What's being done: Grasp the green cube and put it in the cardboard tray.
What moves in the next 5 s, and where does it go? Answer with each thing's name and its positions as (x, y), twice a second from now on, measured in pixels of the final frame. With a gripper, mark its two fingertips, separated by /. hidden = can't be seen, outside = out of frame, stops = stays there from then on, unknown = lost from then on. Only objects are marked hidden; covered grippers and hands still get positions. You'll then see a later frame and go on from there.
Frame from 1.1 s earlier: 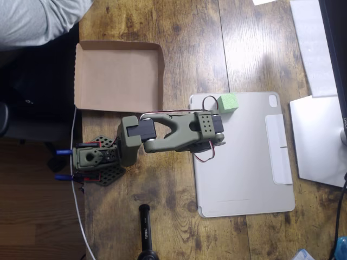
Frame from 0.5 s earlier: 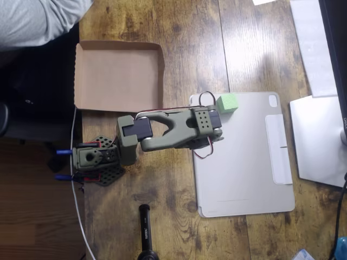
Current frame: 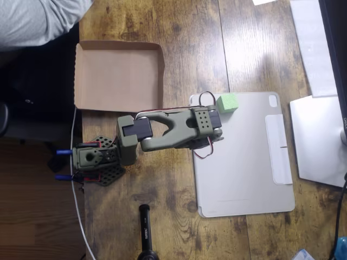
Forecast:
gripper: (152, 147)/(152, 147) (157, 145)/(157, 145) (194, 117)/(199, 116) (197, 103)/(212, 95) (206, 110)/(223, 98) (210, 107)/(228, 98) (199, 116)/(217, 109) (210, 107)/(231, 98) (208, 117)/(229, 108) (207, 119)/(228, 109) (208, 117)/(221, 111)

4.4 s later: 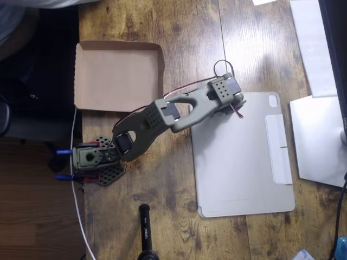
green cube: hidden hidden hidden (203, 95) hidden (145, 86) (143, 93) (143, 94) hidden hidden (143, 94)
gripper: (207, 119)/(228, 109) (208, 118)/(224, 110) (208, 116)/(215, 113) (194, 104)/(200, 100) (153, 76)/(157, 69) (138, 100)/(141, 95) (136, 107)/(139, 102) (136, 107)/(139, 101) (142, 105)/(150, 91) (168, 111)/(174, 103) (163, 141)/(163, 141)

